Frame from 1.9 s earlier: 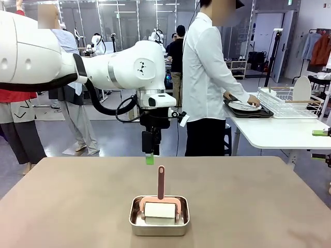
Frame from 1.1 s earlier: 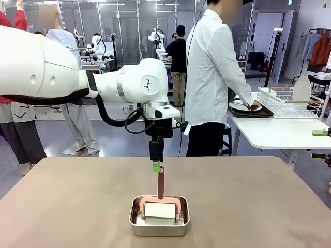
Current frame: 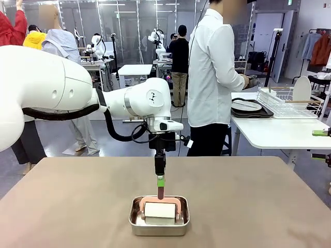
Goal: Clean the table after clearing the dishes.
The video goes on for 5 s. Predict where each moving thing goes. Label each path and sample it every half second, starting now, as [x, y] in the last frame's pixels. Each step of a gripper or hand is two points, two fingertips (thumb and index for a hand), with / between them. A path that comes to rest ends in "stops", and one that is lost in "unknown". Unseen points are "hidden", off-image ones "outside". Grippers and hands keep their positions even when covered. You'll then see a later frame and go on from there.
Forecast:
pink lint roller: [160, 199] [160, 199] [159, 197] [127, 184] [95, 171] [96, 169] [99, 174] [102, 179] [98, 185] [84, 187] [61, 187]
dark gray cloth: [249, 82] [249, 77] [246, 81] [240, 82] [234, 84] [232, 86] hidden hidden [248, 85] [249, 83] [246, 79]
wooden-handled utensil: [250, 78] [247, 74] [245, 77] [257, 82] [269, 86] [270, 92] stops
slim metal utensil: [244, 104] [244, 104] [244, 104] [244, 104] [244, 104] [244, 104] [243, 104] [244, 96] [247, 85] [249, 80] [246, 76]
hand on the right: [247, 77]/[249, 80] [243, 74]/[245, 77] [241, 76]/[243, 79] [255, 78]/[257, 80] [269, 80]/[272, 81] [268, 86]/[270, 88] [246, 99]/[244, 101] [243, 94]/[243, 96] [246, 82]/[249, 84] [246, 78]/[249, 80] [242, 74]/[246, 75]
hand on the left: [244, 76]/[250, 78] [245, 72]/[250, 72] [243, 75]/[248, 76] [237, 79]/[241, 80] [231, 82]/[235, 84] [230, 83]/[233, 85] outside outside [246, 79]/[251, 80] [245, 79]/[250, 81] [242, 76]/[247, 77]
robot's left gripper: [162, 186]/[162, 186] [163, 186]/[164, 184] [163, 184]/[163, 182] [137, 142]/[134, 141] [88, 157]/[84, 158] [89, 155]/[86, 156] [89, 162]/[86, 164] [96, 168]/[93, 170] [91, 175]/[88, 178] [78, 177]/[75, 180] [52, 177]/[49, 179]

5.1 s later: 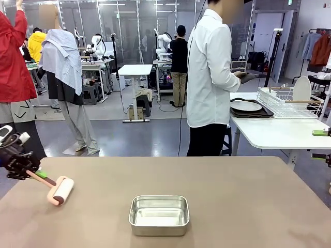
pink lint roller: [54, 188] [36, 183] [29, 183] [29, 183] [38, 176] [84, 153] [128, 154] [141, 167] [143, 168] [152, 184] [156, 195]
white plate: [245, 105] [245, 105] [245, 105] [245, 105] [245, 105] [245, 105] [245, 105] [245, 105] [245, 103] [245, 96] [246, 93]
dark gray cloth: [245, 78] [246, 82] [246, 84] [246, 83] [245, 80] [235, 86] [233, 85] hidden hidden hidden [252, 88]
slim metal utensil: [245, 75] [244, 79] [245, 81] [245, 80] [248, 77] [268, 82] [268, 91] [269, 94] stops
hand on the right: [241, 73]/[245, 74] [239, 77]/[242, 79] [242, 78]/[244, 80] [243, 76]/[245, 79] [244, 73]/[247, 76] [268, 76]/[270, 79] [267, 86]/[269, 89] [252, 106]/[249, 112] [250, 103]/[247, 108] [249, 94]/[247, 99] [248, 89]/[246, 94]
hand on the left: [241, 75]/[246, 75] [241, 78]/[246, 79] [241, 80]/[246, 82] [241, 79]/[246, 80] [238, 76]/[243, 77] [232, 84]/[236, 85] [230, 82]/[234, 84] outside outside outside [246, 86]/[250, 88]
robot's left gripper: [46, 176]/[43, 179] [24, 175]/[20, 177] [22, 164]/[18, 166] [22, 170]/[18, 172] [23, 168]/[19, 169] [84, 138]/[82, 137] [130, 143]/[131, 140] [142, 154]/[144, 151] [144, 155]/[145, 152] [159, 173]/[161, 170] [159, 183]/[160, 180]

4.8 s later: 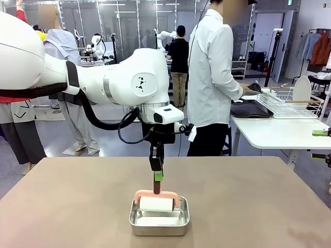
white plate: [245, 92] [247, 93] [250, 96] [247, 91] [245, 88] [245, 86] [263, 79] [290, 74] [297, 83] [294, 93] [295, 93]
dark gray cloth: [253, 88] [251, 89] [249, 89] [251, 85] [251, 82] [247, 82] [238, 91] [234, 92] [232, 92] hidden [235, 102]
hand on the right: [249, 88]/[246, 94] [248, 90]/[246, 95] [246, 92]/[245, 97] [245, 87]/[243, 93] [243, 84]/[242, 90] [244, 81]/[243, 87] [266, 74]/[265, 80] [294, 65]/[292, 71] [303, 69]/[302, 75] [297, 83]/[298, 88] [274, 101]/[275, 106]
hand on the left: [246, 86]/[251, 88] [244, 86]/[249, 88] [242, 86]/[246, 88] [245, 83]/[250, 86] [244, 80]/[249, 82] [240, 80]/[245, 81] [233, 89]/[238, 91] [231, 90]/[235, 92] outside outside [230, 97]/[233, 99]
robot's left gripper: [159, 180]/[160, 177] [157, 183]/[158, 180] [157, 186]/[157, 184] [156, 186]/[158, 176] [157, 181]/[160, 171] [157, 181]/[160, 170] [157, 181]/[160, 170] [157, 167]/[157, 158] [129, 128]/[120, 129] [44, 130]/[35, 141] outside

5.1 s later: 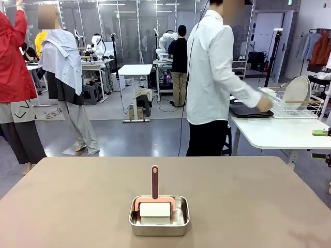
hand on the right: [269, 104]/[270, 109] [217, 127]/[213, 131] [227, 123]/[223, 127] [224, 123]/[220, 127] [220, 123]/[216, 127] [182, 131]/[178, 135] [130, 135]/[128, 138] [138, 137]/[136, 141] [136, 146]/[134, 150] [134, 153]/[131, 157] [128, 153]/[125, 158]
hand on the left: [230, 97]/[233, 99] [231, 92]/[236, 93] [227, 95]/[231, 95] outside outside [211, 119]/[213, 122] [188, 133]/[189, 137] [190, 141]/[191, 146] [194, 148]/[196, 153] [196, 154]/[198, 159] [188, 154]/[190, 160]

